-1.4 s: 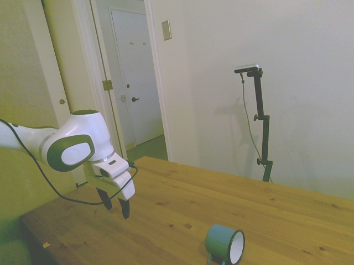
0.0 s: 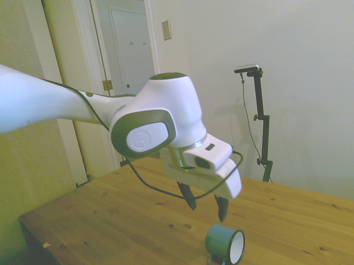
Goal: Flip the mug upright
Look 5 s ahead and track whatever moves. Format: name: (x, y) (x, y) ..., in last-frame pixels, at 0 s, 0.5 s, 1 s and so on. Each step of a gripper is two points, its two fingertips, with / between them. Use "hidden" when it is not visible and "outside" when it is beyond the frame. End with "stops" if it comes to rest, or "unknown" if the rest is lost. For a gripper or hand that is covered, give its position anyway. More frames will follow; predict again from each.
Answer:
teal enamel mug: (225, 245) (225, 245) (225, 245) (225, 245) (223, 245) (223, 245) (223, 245) (223, 244) (214, 242) (207, 238) (209, 229)
gripper: (221, 219)/(195, 207) (249, 226)/(219, 212) (257, 242)/(227, 224) (247, 245)/(220, 225) (229, 238)/(206, 219) (222, 237)/(201, 219) (221, 238)/(200, 219) (222, 238)/(201, 219) (219, 235)/(205, 222) (210, 227)/(208, 225) (211, 218)/(211, 218)

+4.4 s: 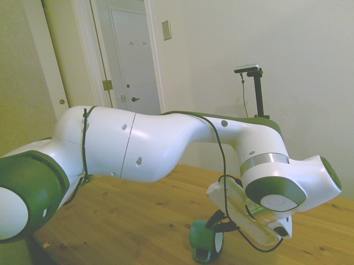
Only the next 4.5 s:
teal enamel mug: (206, 240) (209, 232) (207, 215) (206, 198) (206, 197) (209, 208) (212, 215) (217, 217) (221, 220) (221, 220)
gripper: (213, 230)/(207, 225) (210, 221)/(210, 220) (212, 206)/(212, 206) (199, 180)/(199, 180) (194, 186)/(194, 186) (197, 201)/(197, 201) (200, 205)/(200, 205) (204, 205)/(204, 205) (213, 207)/(206, 207) (213, 186)/(194, 185)

